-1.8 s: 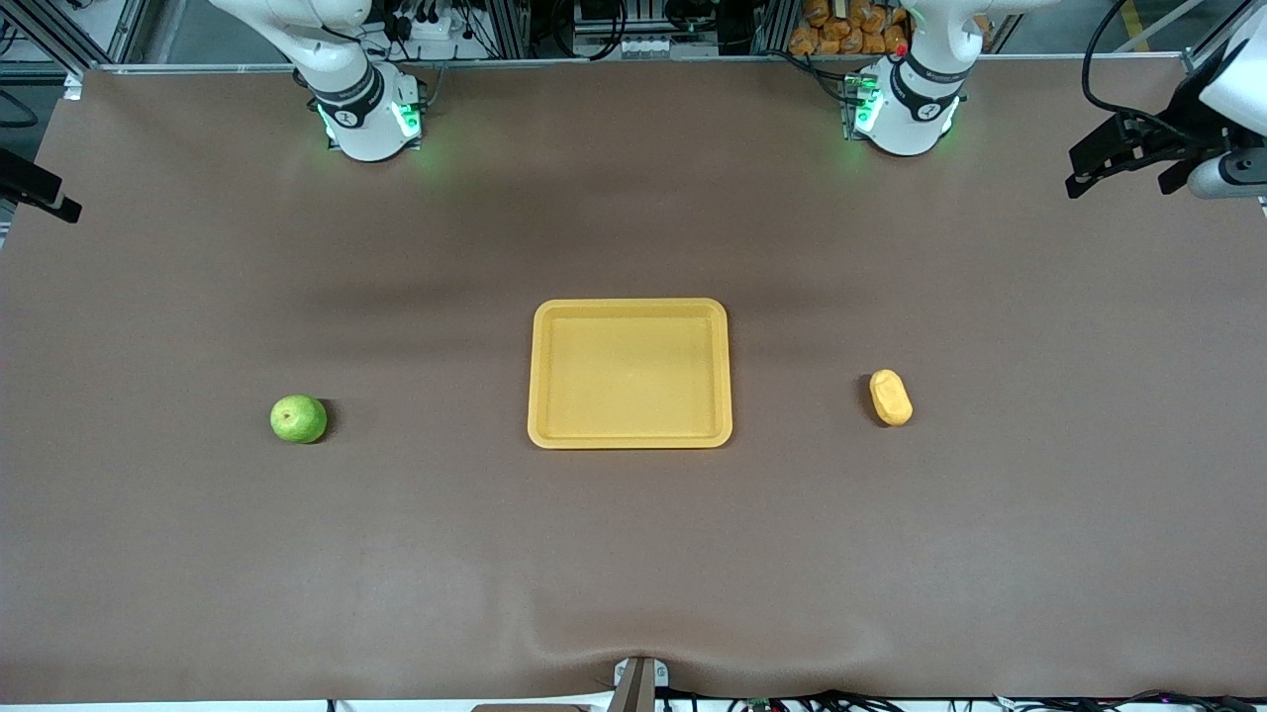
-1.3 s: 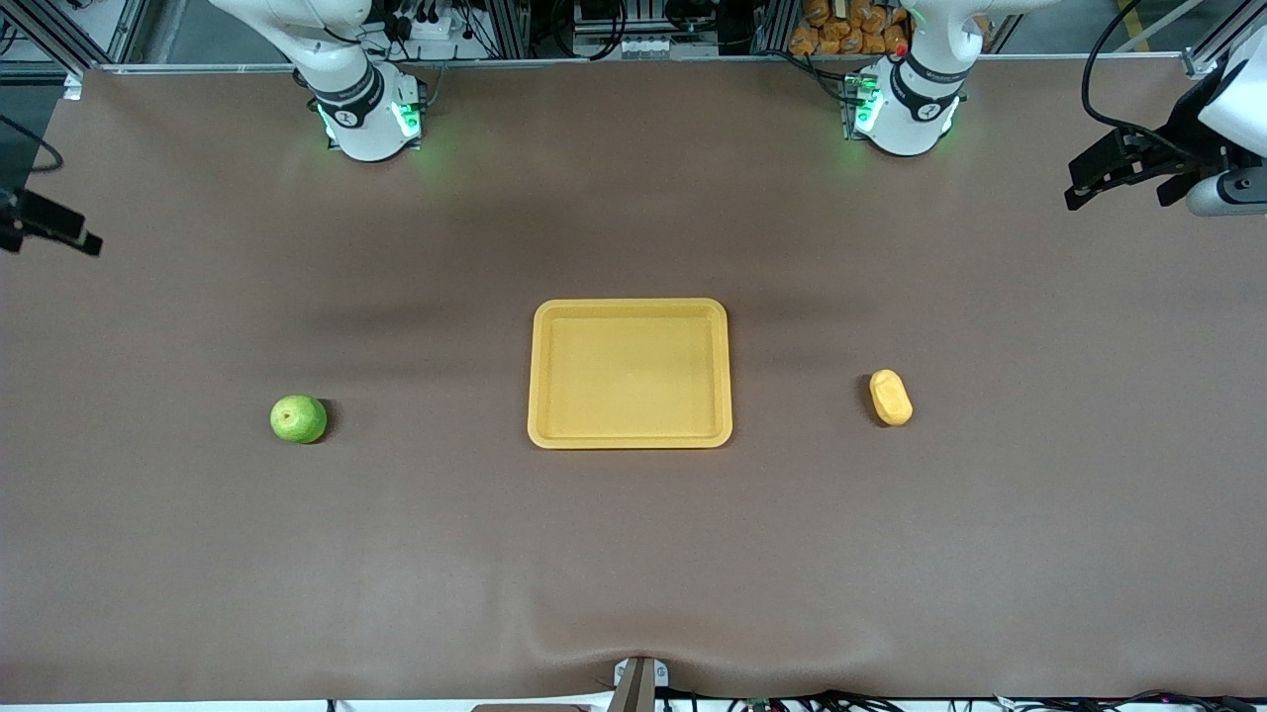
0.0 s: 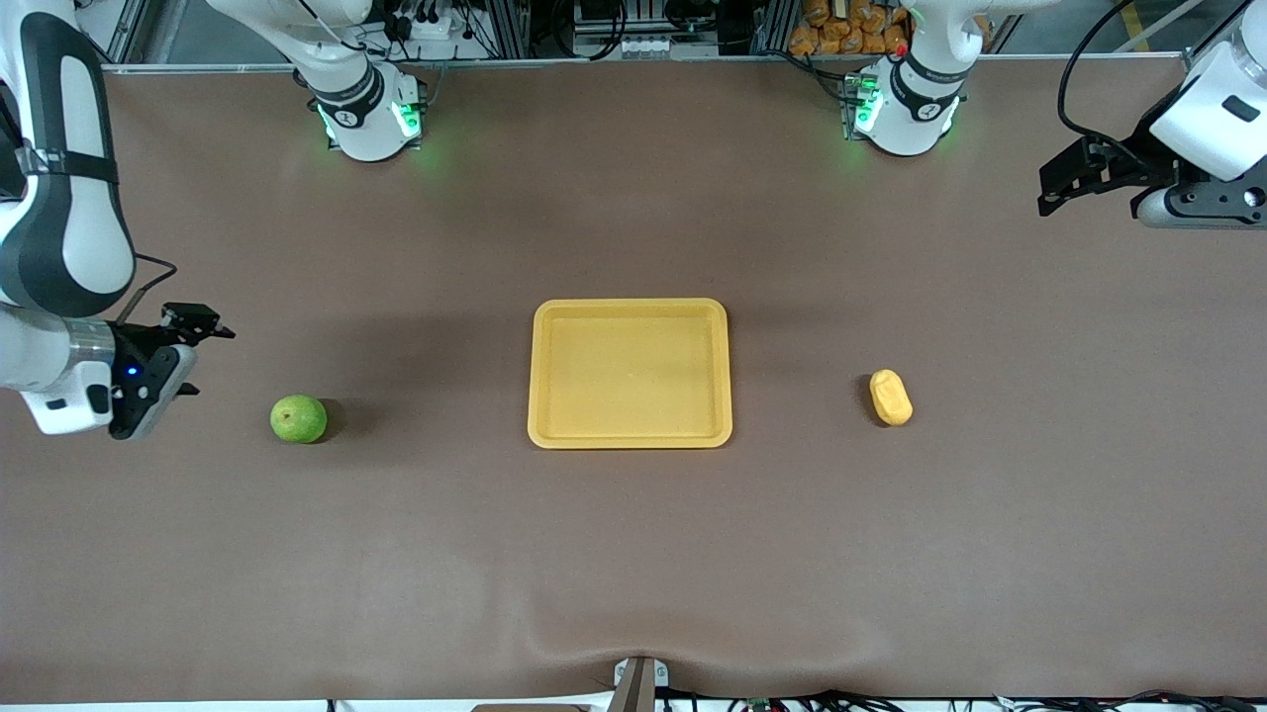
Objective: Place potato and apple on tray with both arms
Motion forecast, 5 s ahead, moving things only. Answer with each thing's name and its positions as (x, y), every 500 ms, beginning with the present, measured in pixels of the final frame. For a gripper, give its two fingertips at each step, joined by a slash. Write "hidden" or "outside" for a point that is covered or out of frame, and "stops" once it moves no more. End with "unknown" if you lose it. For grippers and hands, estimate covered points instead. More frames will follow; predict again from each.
robot's left gripper: (1050, 216)/(1138, 217) (1067, 218)/(1156, 216) (1048, 252)/(1131, 250) (996, 331)/(1067, 330) (949, 374)/(1013, 366) (924, 390)/(982, 380) (911, 398)/(966, 389) (907, 404)/(959, 394) (895, 411)/(946, 398) (875, 410)/(925, 398) (872, 409)/(921, 397)
robot's right gripper: (195, 386)/(228, 334) (221, 374)/(244, 320) (227, 361)/(251, 306) (233, 359)/(257, 303) (210, 388)/(242, 334) (231, 402)/(259, 349) (243, 421)/(273, 371) (243, 428)/(274, 380) (244, 424)/(276, 377) (260, 422)/(289, 375) (267, 429)/(293, 381)

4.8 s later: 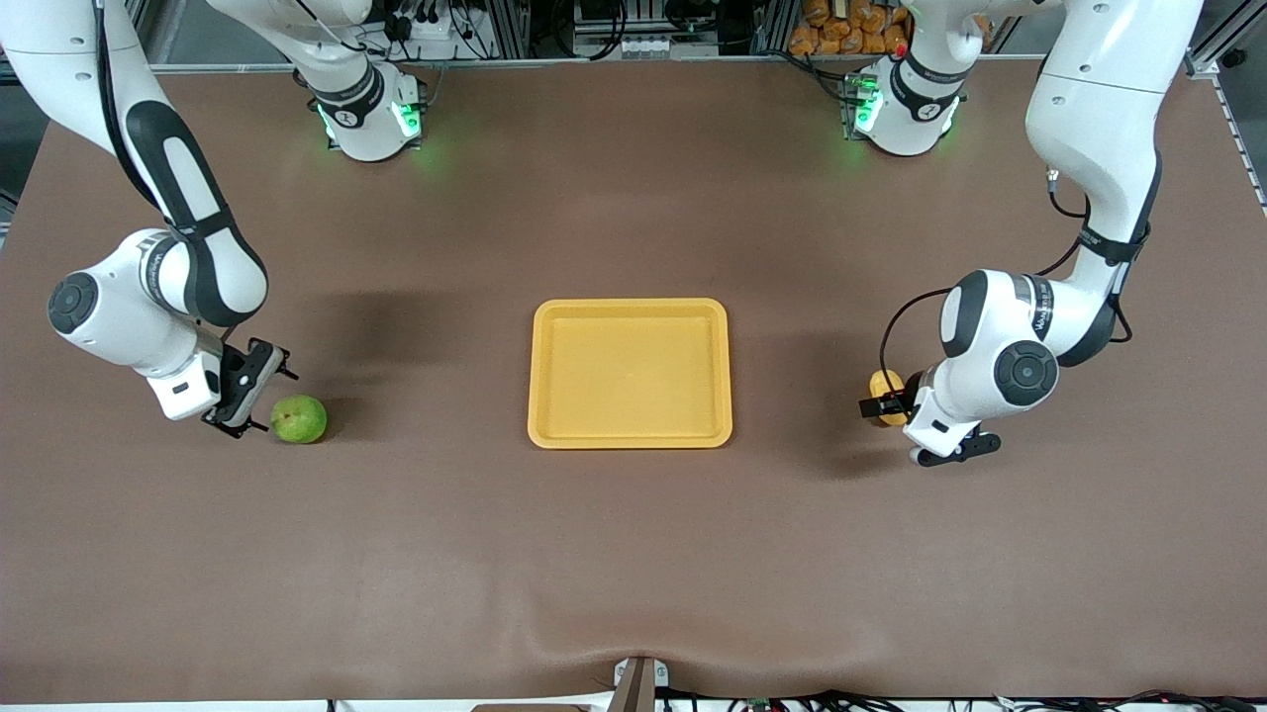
green apple: (299, 419) (303, 415) (304, 416) (304, 421) (303, 425) (343, 416) (384, 407) (432, 396) (516, 371) (548, 365) (560, 362)
robot's left gripper: (872, 410)/(922, 398) (871, 407)/(920, 395) (871, 408)/(919, 396) (878, 407)/(906, 401) (860, 409)/(887, 402) (840, 405)/(869, 400) (786, 391)/(816, 386) (743, 377)/(774, 374) (707, 365)/(737, 364) (699, 370)/(729, 368) (690, 371)/(719, 369)
robot's right gripper: (263, 425)/(290, 378) (275, 428)/(299, 381) (282, 430)/(305, 383) (300, 439)/(317, 396) (290, 448)/(307, 403) (298, 442)/(313, 395) (336, 430)/(345, 383) (431, 421)/(432, 374) (517, 391)/(512, 346) (554, 384)/(549, 341) (556, 379)/(551, 338)

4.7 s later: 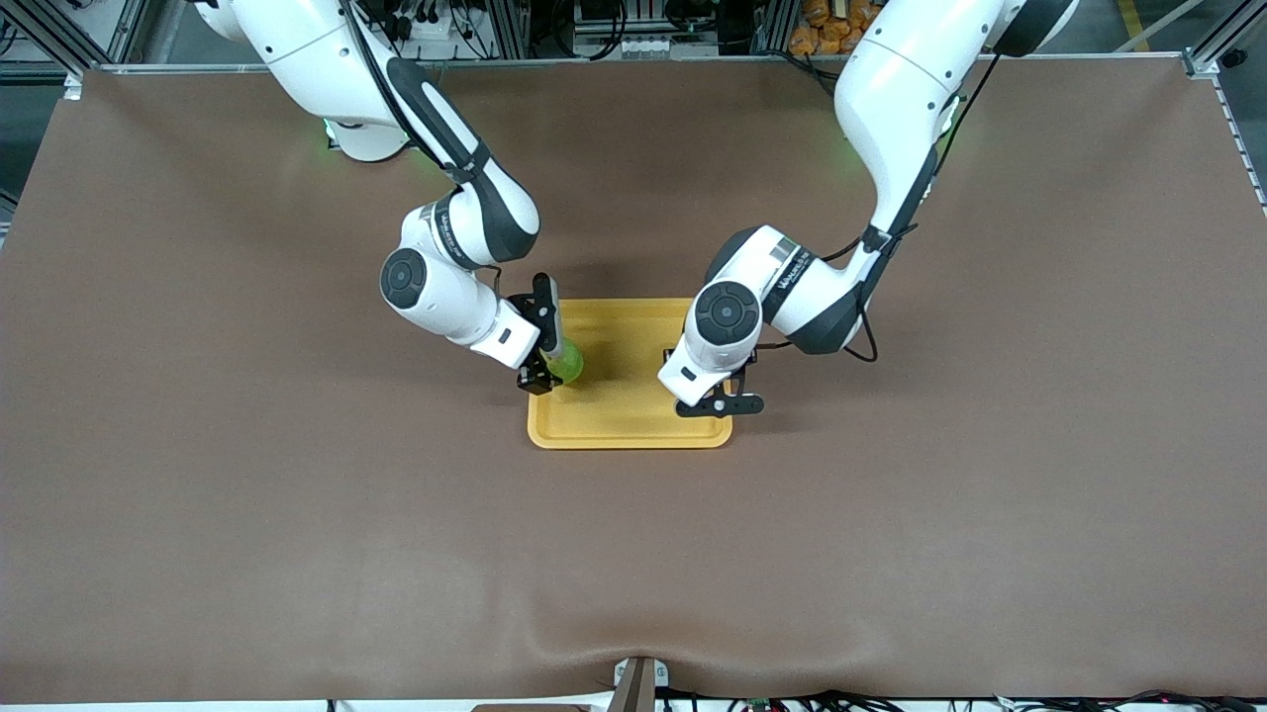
robot's left gripper: (692, 369)/(722, 367) (690, 371)/(719, 369) (685, 373)/(727, 370) (684, 388)/(738, 383) (743, 404)/(802, 396) (829, 419)/(891, 405) (892, 412)/(958, 400) (959, 399)/(1028, 389) (981, 371)/(1053, 361) (1008, 348)/(1083, 338) (1032, 324)/(1109, 314)
robot's right gripper: (557, 380)/(552, 338) (560, 379)/(554, 338) (557, 383)/(552, 338) (539, 391)/(536, 342) (451, 405)/(451, 353) (334, 439)/(344, 386) (239, 527)/(275, 473) (229, 582)/(284, 541) (232, 595)/(290, 569) (249, 575)/(304, 552) (248, 525)/(303, 501)

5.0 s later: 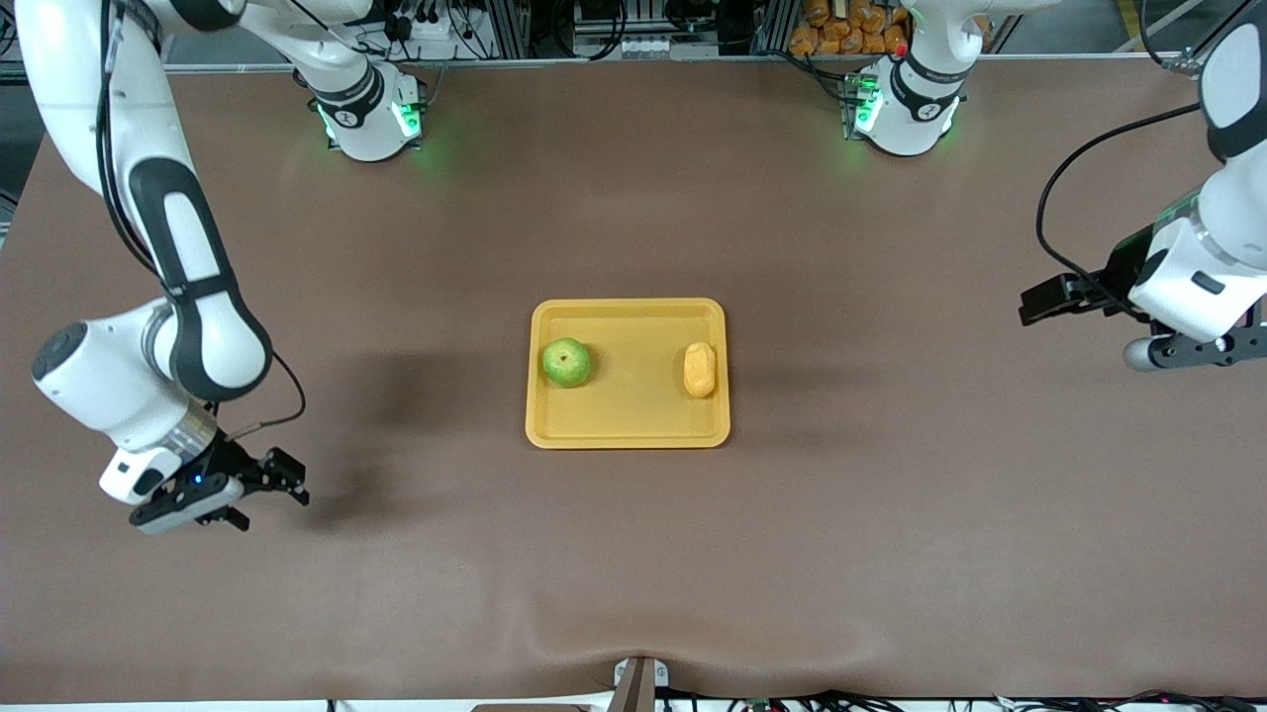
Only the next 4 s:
robot's left gripper: (1033, 322)/(1111, 312) (1053, 286)/(1134, 277) (1074, 231)/(1159, 226) (1073, 200)/(1161, 198) (1081, 197)/(1171, 195) (1089, 196)/(1180, 194) (1094, 190)/(1184, 187) (1108, 189)/(1198, 184) (1114, 189)/(1204, 183)
robot's right gripper: (248, 523)/(303, 499) (268, 453)/(319, 427) (258, 364)/(309, 349) (190, 296)/(251, 290) (131, 277)/(200, 272) (108, 267)/(182, 264) (74, 263)/(152, 260) (29, 256)/(110, 257) (54, 265)/(133, 264)

